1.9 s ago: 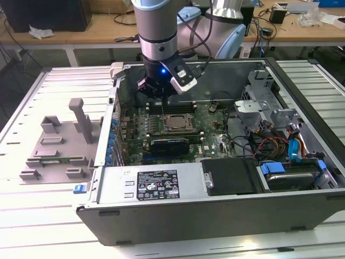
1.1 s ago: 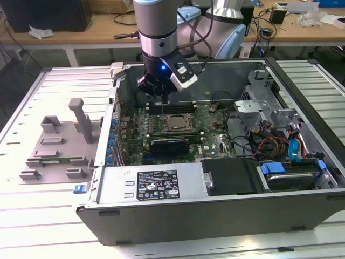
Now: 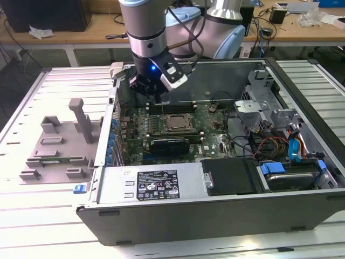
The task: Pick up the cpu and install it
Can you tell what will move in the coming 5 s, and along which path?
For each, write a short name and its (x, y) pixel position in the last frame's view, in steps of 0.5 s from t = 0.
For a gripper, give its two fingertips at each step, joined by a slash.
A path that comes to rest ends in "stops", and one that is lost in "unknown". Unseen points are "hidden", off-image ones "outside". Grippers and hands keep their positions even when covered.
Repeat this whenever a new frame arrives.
metal CPU socket lever: (163, 108) (163, 108) (163, 108) (164, 108) (164, 108) (165, 109) (168, 109) (170, 109) stops
gripper: (159, 101)/(158, 101) (159, 101)/(158, 101) (158, 101)/(158, 101) (158, 100)/(158, 100) (160, 100)/(160, 100) (163, 101)/(163, 101) (167, 103)/(167, 103) (168, 104)/(168, 104) (170, 107)/(170, 107) (173, 108)/(172, 108) (174, 107)/(173, 107)

